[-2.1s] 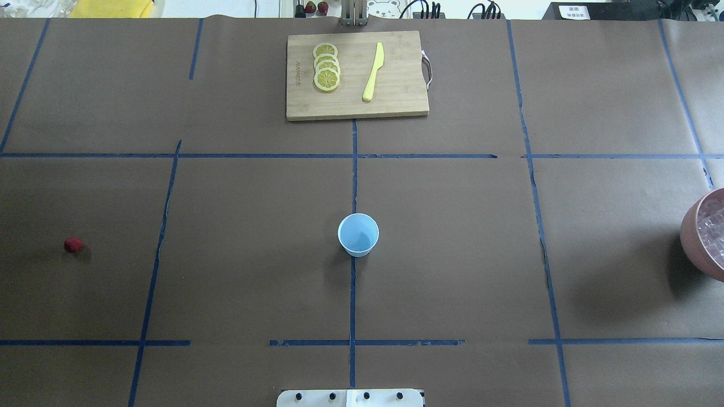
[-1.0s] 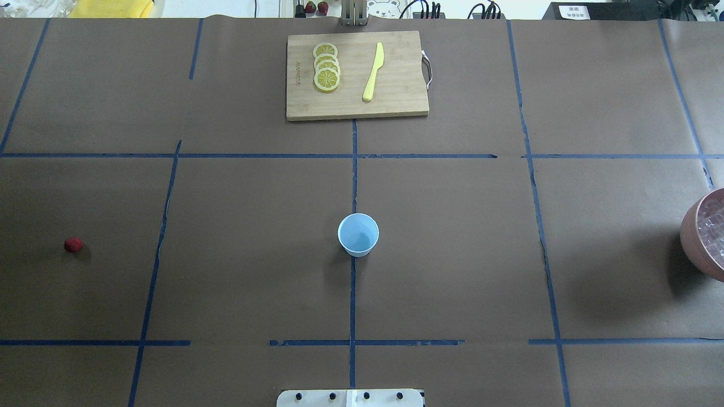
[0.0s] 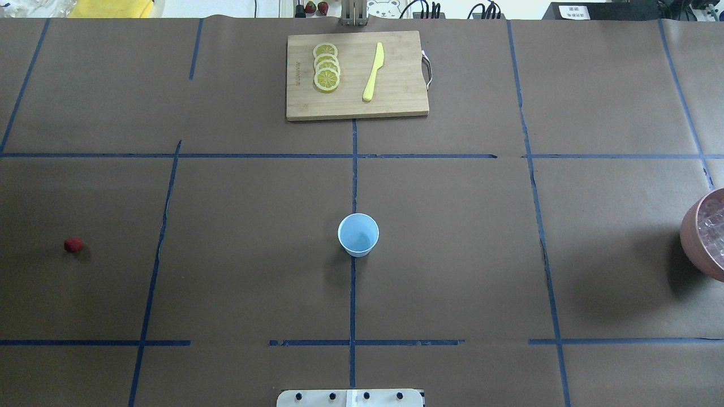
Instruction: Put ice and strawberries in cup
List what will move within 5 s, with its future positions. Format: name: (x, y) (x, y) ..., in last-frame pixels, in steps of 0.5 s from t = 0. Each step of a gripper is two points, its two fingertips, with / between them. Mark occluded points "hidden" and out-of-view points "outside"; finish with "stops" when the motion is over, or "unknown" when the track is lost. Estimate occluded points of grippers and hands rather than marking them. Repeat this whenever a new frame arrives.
clear ice cube: hidden hidden hidden (700, 133) (578, 162) (453, 192) (404, 216) (381, 228) (372, 232) (363, 236) (360, 239)
robot gripper: outside outside outside (699, 129)/(704, 137) (573, 159)/(584, 164) (445, 190)/(462, 192) (396, 215)/(412, 216) (372, 226)/(389, 226) (362, 228)/(381, 228) (352, 231)/(372, 231) (340, 227)/(377, 226)

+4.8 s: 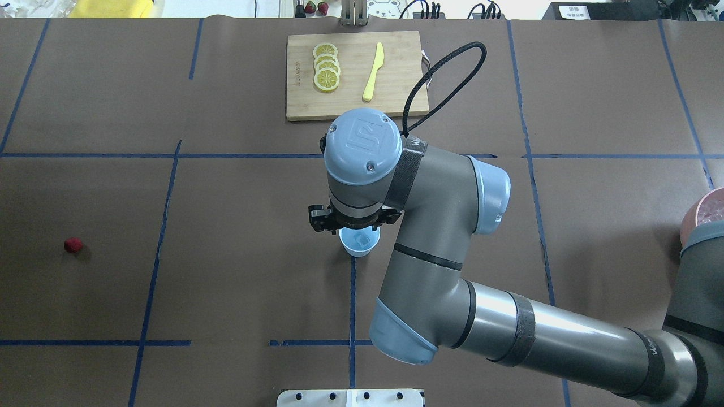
robot gripper: (345, 231)/(372, 231) (354, 217)/(404, 215) (473, 188)/(517, 186) (562, 198)/(594, 199) (650, 208)/(671, 212) (712, 217)/(723, 223) (712, 224)/(723, 230) (712, 232)/(723, 237) (713, 236)/(723, 241) (715, 239)/(723, 244) (716, 242)/(723, 247)

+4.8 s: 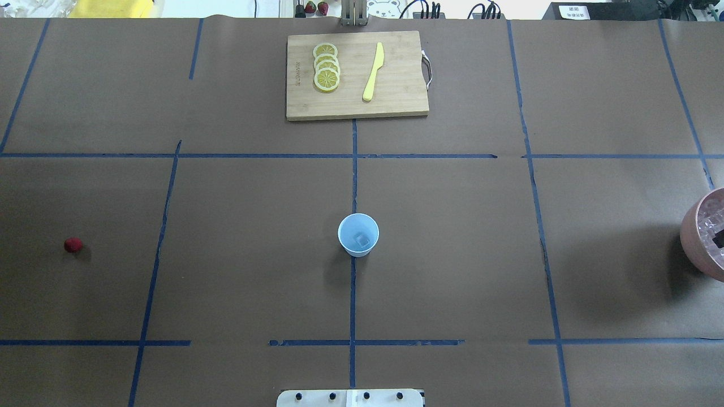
clear ice cube: hidden hidden hidden hidden hidden hidden hidden hidden (365, 208) (362, 219) (359, 230)
robot gripper: (716, 241)/(723, 246) (717, 243)/(723, 248) (717, 245)/(723, 250) outside outside (699, 188)/(709, 192) (590, 165)/(601, 165) (501, 171)/(515, 171) (359, 211)/(374, 211) (352, 214)/(380, 213) (346, 217)/(387, 214)

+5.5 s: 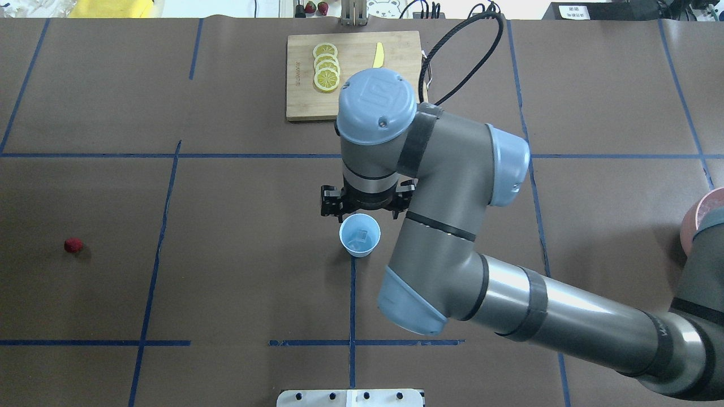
robot gripper: (340, 219)/(395, 216) (435, 202)/(490, 199) (555, 199)/(599, 194) (663, 200)/(704, 194) outside outside outside outside outside outside outside

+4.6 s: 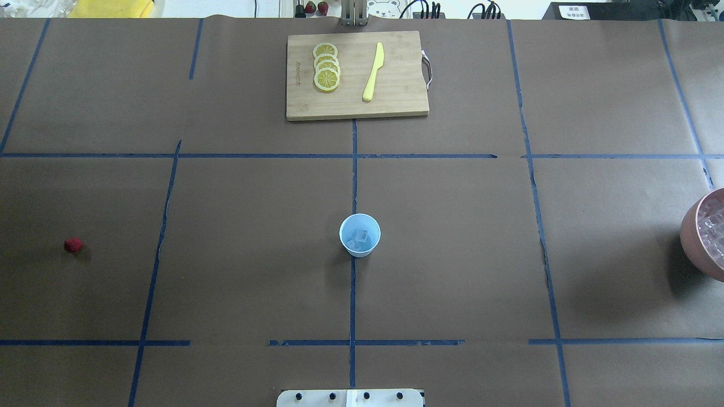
clear ice cube: hidden hidden hidden hidden (525, 176) (437, 202) (392, 215) (366, 224) (362, 232) (358, 237) (358, 237)
robot gripper: outside outside outside outside (518, 176)/(532, 175) (429, 202)/(445, 202) (384, 215)/(400, 215) (358, 224)/(373, 224) (347, 232)/(373, 231) (335, 231)/(383, 225) (391, 203)/(443, 196)

